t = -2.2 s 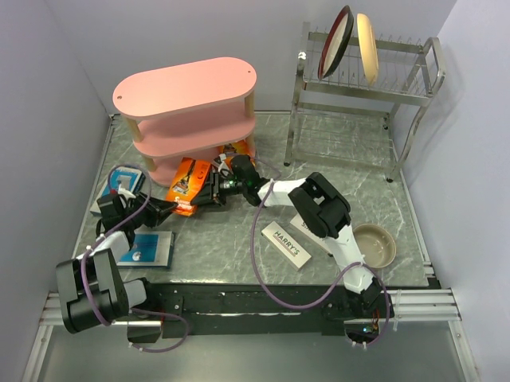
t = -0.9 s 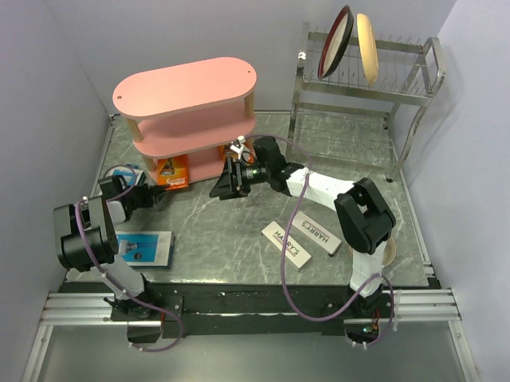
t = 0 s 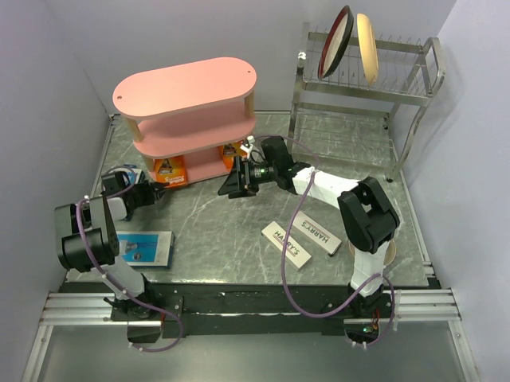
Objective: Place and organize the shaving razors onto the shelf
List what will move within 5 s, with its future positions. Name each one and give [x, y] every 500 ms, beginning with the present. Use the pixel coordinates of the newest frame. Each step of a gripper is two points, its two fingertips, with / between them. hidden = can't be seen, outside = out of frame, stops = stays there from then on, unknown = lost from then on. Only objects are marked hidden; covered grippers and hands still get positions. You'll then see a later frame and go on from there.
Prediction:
blue razor box: [142, 249] [142, 249] [142, 249] [142, 249] [142, 249] [142, 249] [142, 249] [142, 249] [142, 249] [151, 248] [166, 236]
robot's left gripper: [169, 186]/[168, 184] [175, 184]/[173, 176] [175, 195]/[170, 176] [144, 221]/[149, 195] [105, 220]/[120, 198] [97, 181]/[122, 180] [92, 231]/[107, 231] [92, 239]/[103, 238] [98, 246]/[106, 246] [114, 253]/[116, 253] [131, 236]/[133, 236]
robot's right gripper: [218, 193]/[228, 197] [217, 194]/[227, 197] [218, 194]/[227, 197] [229, 191]/[239, 191] [229, 199]/[239, 193] [241, 206]/[252, 196] [249, 215]/[259, 204] [252, 215]/[263, 204] [253, 215]/[265, 205] [251, 215]/[262, 207] [250, 216]/[263, 211]

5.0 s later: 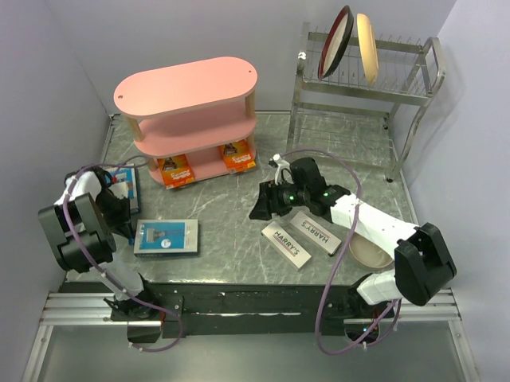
blue razor box: [167, 237] [165, 205] [192, 218] [205, 224] [205, 224] [205, 224] [212, 227] [217, 226] [215, 225] [209, 223] [209, 219]
robot's left gripper: [131, 237]/[133, 236] [130, 209]/[131, 208] [173, 237]/[174, 236] [168, 235]/[178, 212] [158, 223]/[167, 209] [176, 228]/[187, 216] [196, 238]/[201, 231] [201, 237]/[204, 232] [198, 235]/[202, 228] [194, 235]/[202, 222] [195, 228]/[197, 225]
robot's right gripper: [250, 216]/[263, 211] [248, 216]/[262, 214] [233, 217]/[247, 222] [211, 230]/[229, 240] [211, 230]/[229, 239] [218, 230]/[235, 238] [224, 226]/[239, 235] [225, 232]/[239, 240] [223, 239]/[230, 244] [220, 237]/[227, 240] [218, 232]/[225, 237]

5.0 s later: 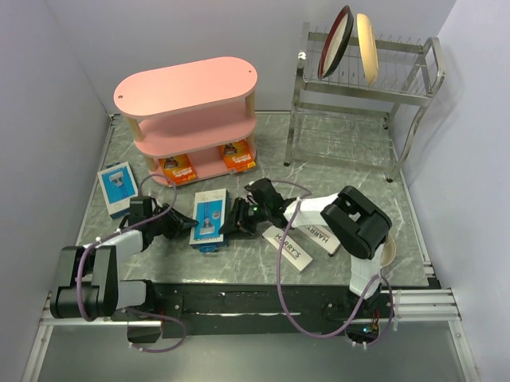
blue razor box: [210, 219] [210, 217] [210, 216] [209, 216] [210, 208] [211, 171] [213, 141] [219, 121] [223, 117] [225, 118] [230, 117]
robot's left gripper: [195, 228]/[197, 224] [194, 226]/[195, 223] [194, 227]/[194, 224] [194, 227]/[194, 224] [185, 235]/[191, 220] [174, 211]/[185, 199] [174, 205]/[185, 195] [176, 206]/[187, 197] stops
robot's right gripper: [218, 232]/[225, 236] [218, 221]/[227, 227] [222, 226]/[235, 232] [213, 228]/[226, 236] [219, 231]/[225, 234] [230, 195]/[234, 196] [223, 156]/[226, 159] [229, 137]/[232, 141] [232, 129]/[240, 136] [239, 136]/[246, 142] [242, 131]/[247, 137]

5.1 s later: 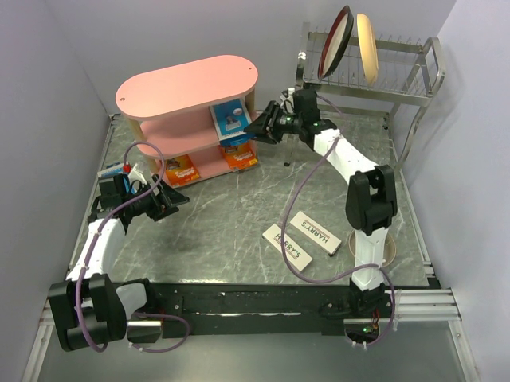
blue razor box: [120, 189] [120, 189] [120, 189] [120, 189] [120, 189] [121, 189] [140, 191] [140, 192] [139, 192] [161, 202] [176, 207]
robot's left gripper: [178, 208]/[189, 199] [178, 209]/[189, 200] [175, 213]/[187, 203] [170, 212]/[183, 202] [108, 191]/[129, 176] [97, 213]/[118, 199] [135, 211]/[152, 202] [107, 199]/[125, 188] [107, 184]/[124, 177] [133, 201]/[144, 193] [151, 208]/[160, 196]
robot's right gripper: [245, 131]/[251, 137] [246, 131]/[252, 138] [243, 126]/[248, 133] [241, 125]/[254, 140] [258, 150]/[274, 161] [263, 181]/[280, 191] [263, 181]/[279, 190] [265, 179]/[281, 187] [268, 184]/[285, 193] [269, 184]/[286, 193] [273, 180]/[291, 186]

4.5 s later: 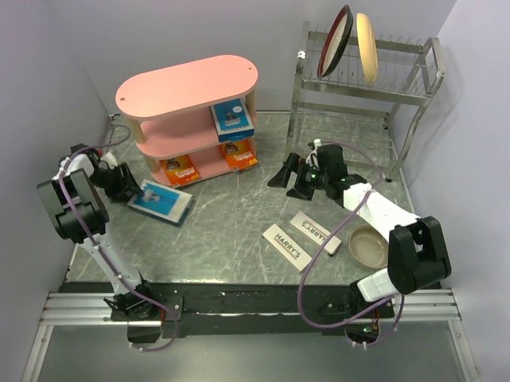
blue razor box: [161, 202] [176, 207] [176, 207] [176, 207] [176, 207] [187, 215] [194, 217] stops
robot's left gripper: [133, 200]/[144, 193] [151, 208]/[160, 196] [122, 181]/[138, 177] [140, 184]/[151, 185] [151, 195]/[159, 196] [165, 221]/[169, 226] [176, 215]/[186, 221] [191, 214]/[208, 213] [178, 241]/[189, 228] [183, 236]/[192, 221] [178, 235]/[187, 219]
robot's right gripper: [269, 184]/[286, 193] [273, 180]/[291, 186] [277, 179]/[297, 181] [277, 183]/[297, 185] [275, 183]/[295, 186] [275, 183]/[295, 186] [269, 186]/[288, 188] [239, 221]/[253, 222] [220, 233]/[230, 236] [212, 231]/[219, 234] [210, 232]/[219, 237]

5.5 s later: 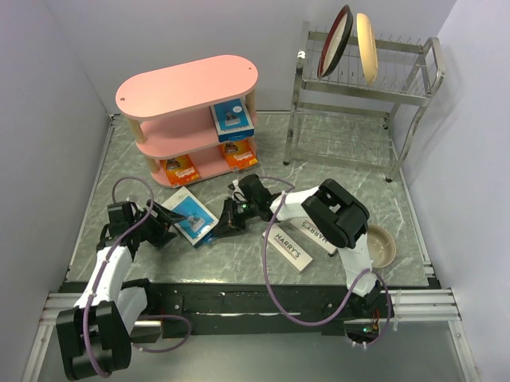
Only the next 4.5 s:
blue razor box: [190, 216] [183, 213] [179, 210] [180, 197] [187, 186] [176, 163] [163, 142] stops
robot's left gripper: [175, 234]/[184, 217] [172, 243]/[180, 220] [179, 233]/[183, 218] [173, 213]/[176, 208] [175, 202]/[178, 198] [167, 173]/[169, 169] [153, 156]/[154, 151] [149, 161]/[151, 149] [148, 168]/[152, 145] [150, 172]/[153, 152]
robot's right gripper: [213, 235]/[213, 236] [202, 223]/[202, 223] [194, 229]/[194, 229] [189, 230]/[200, 232] [231, 197]/[241, 192] [242, 197]/[253, 192] [254, 191]/[266, 189] stops

